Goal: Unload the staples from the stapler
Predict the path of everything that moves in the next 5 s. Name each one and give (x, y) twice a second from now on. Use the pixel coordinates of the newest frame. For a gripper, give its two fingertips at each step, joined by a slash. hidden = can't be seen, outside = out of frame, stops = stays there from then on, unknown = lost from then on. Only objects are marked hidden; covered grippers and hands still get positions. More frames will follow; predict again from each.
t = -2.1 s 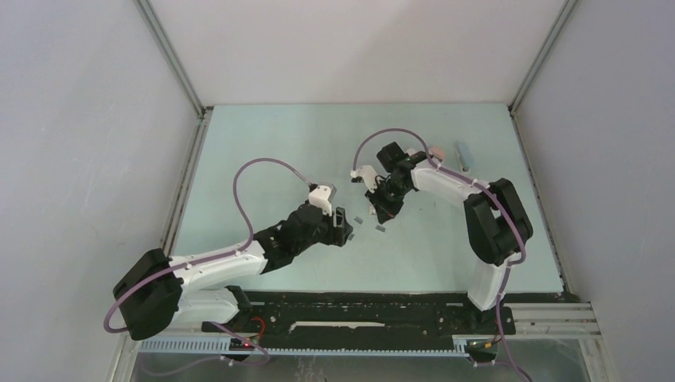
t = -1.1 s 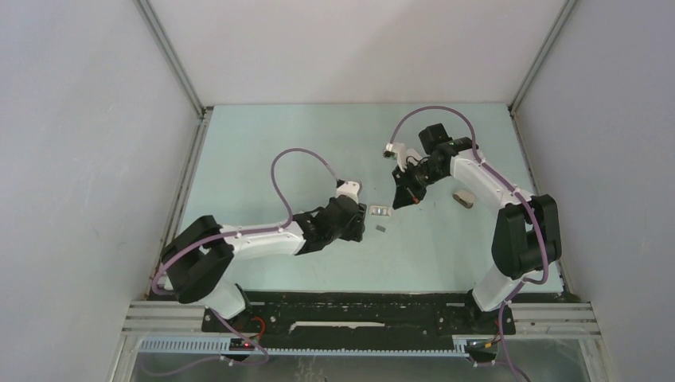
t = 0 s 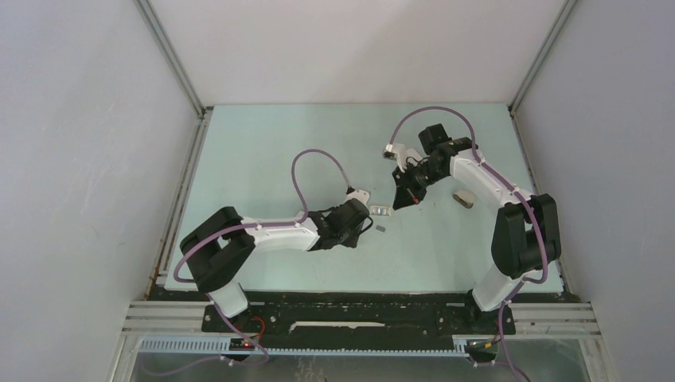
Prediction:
robot's left gripper: (347, 233)/(355, 237) (349, 233)/(354, 236) (351, 233)/(353, 234) (359, 226)/(361, 227) (379, 201)/(381, 201) (382, 203)/(384, 204) (377, 205)/(379, 206) (374, 207)/(377, 207) (373, 207)/(379, 207) (373, 192)/(379, 193) (305, 159)/(336, 168)

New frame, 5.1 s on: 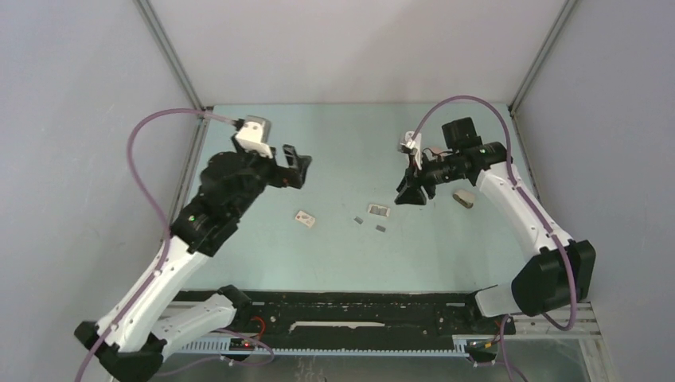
small grey staple strip: (381, 228) hidden (381, 228) (381, 228) hidden hidden hidden hidden (368, 219) (370, 211) (369, 203)
robot's left gripper: (279, 150)/(311, 158) (271, 172)/(302, 182) (262, 168)/(294, 178) (261, 168)/(294, 178) (261, 168)/(293, 178) (261, 168)/(293, 178) (261, 168)/(293, 178) (268, 171)/(299, 183) (310, 192)/(331, 196) (348, 206)/(356, 206) (360, 207)/(363, 204)
robot's right gripper: (395, 203)/(397, 191) (379, 230)/(379, 218) (380, 229)/(383, 220) (379, 227)/(381, 219) (378, 232)/(381, 224) (378, 231)/(379, 228) (377, 231)/(378, 229) (373, 220)/(374, 219) (367, 219)/(368, 218) (368, 205)/(368, 205) (369, 197)/(369, 197)

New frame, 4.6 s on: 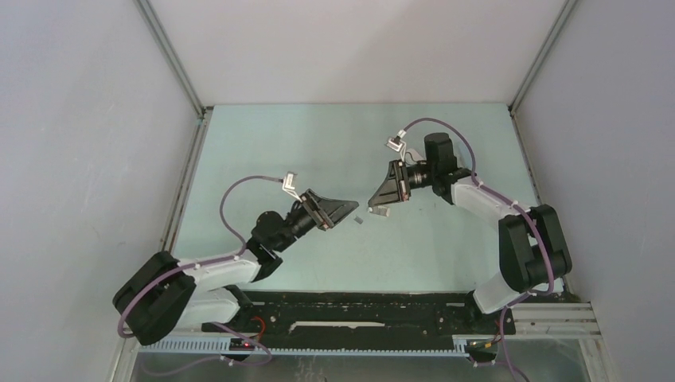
robot's left gripper: (350, 204)/(357, 202) (363, 208)/(365, 205) (372, 202)/(373, 199) (373, 201)/(374, 199) (374, 201)/(375, 200) (376, 203)/(377, 202) (376, 203)/(377, 203) (376, 203)/(376, 203) (370, 210)/(371, 210) (369, 216)/(371, 216) (353, 254)/(355, 255)
robot's right gripper: (369, 202)/(369, 202) (369, 196)/(369, 196) (369, 196)/(369, 196) (370, 196)/(370, 196) (370, 196)/(370, 196) (371, 196)/(371, 196) (371, 196)/(371, 196) (372, 196)/(371, 196) (386, 187)/(385, 185) (403, 181)/(406, 178) (408, 179)/(411, 176)

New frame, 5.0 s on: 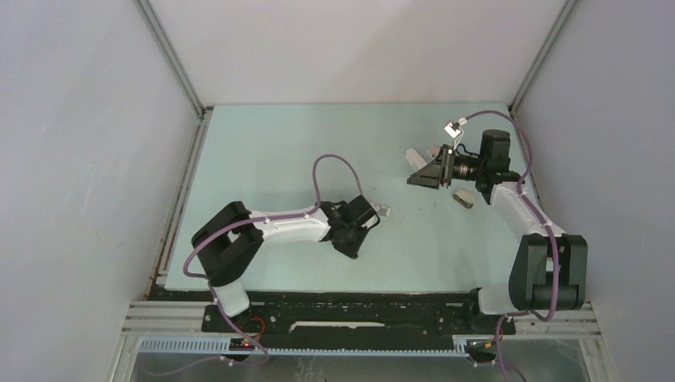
robot's left gripper: (352, 254)/(354, 255) (348, 250)/(356, 255) (349, 245)/(358, 250) (354, 246)/(360, 250) (355, 249)/(358, 251) (355, 250)/(357, 251) (362, 227)/(364, 228) (379, 207)/(381, 208) stops

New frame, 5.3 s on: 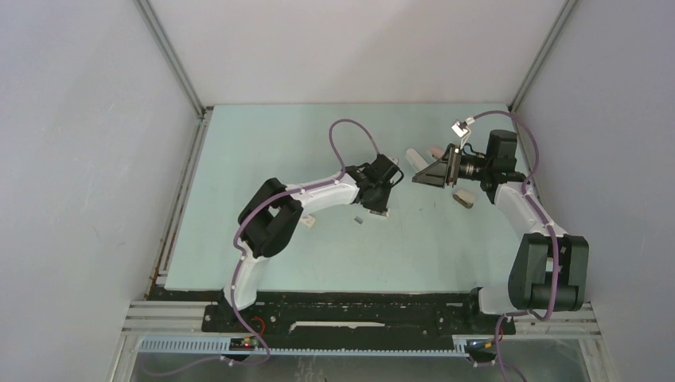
robot's left gripper: (379, 208)/(382, 209) (378, 208)/(383, 210) (378, 198)/(383, 199) (353, 212)/(362, 215) (316, 210)/(343, 215) (301, 223)/(325, 226) (298, 233)/(319, 234) stops
robot's right gripper: (414, 177)/(416, 175) (414, 177)/(417, 175) (414, 178)/(417, 175) (414, 180)/(417, 176) (393, 187)/(397, 179) (359, 223)/(365, 211) (358, 229)/(365, 216) (353, 224)/(362, 213) stops

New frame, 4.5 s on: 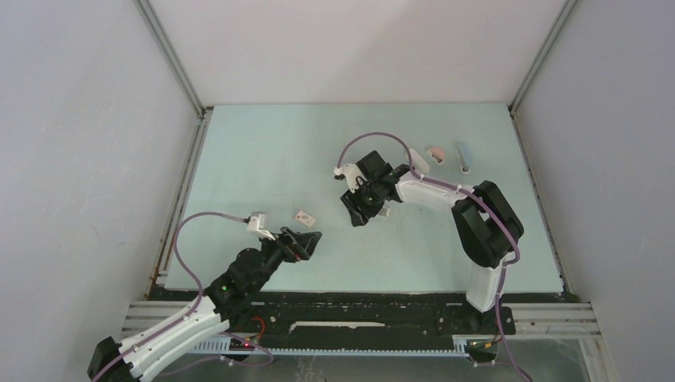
small grey staple strip: hidden hidden hidden hidden (359, 223) (360, 226) (361, 222) (361, 217) (363, 212) (366, 207) (371, 199)
robot's left gripper: (300, 233)/(319, 232) (300, 232)/(319, 231) (300, 232)/(319, 231) (300, 232)/(318, 231) (300, 232)/(318, 231) (304, 230)/(321, 229) (309, 226)/(324, 226) (315, 224)/(328, 224) (328, 224)/(339, 224) (334, 222)/(342, 221) (350, 209)/(355, 208)
robot's right gripper: (353, 225)/(362, 215) (353, 225)/(362, 215) (351, 223)/(357, 215) (353, 222)/(358, 216) (355, 220)/(356, 220) (357, 223)/(357, 222) (357, 217)/(358, 216) (358, 213)/(359, 212) (360, 210)/(360, 210) (362, 202)/(363, 202) (368, 191)/(369, 191)

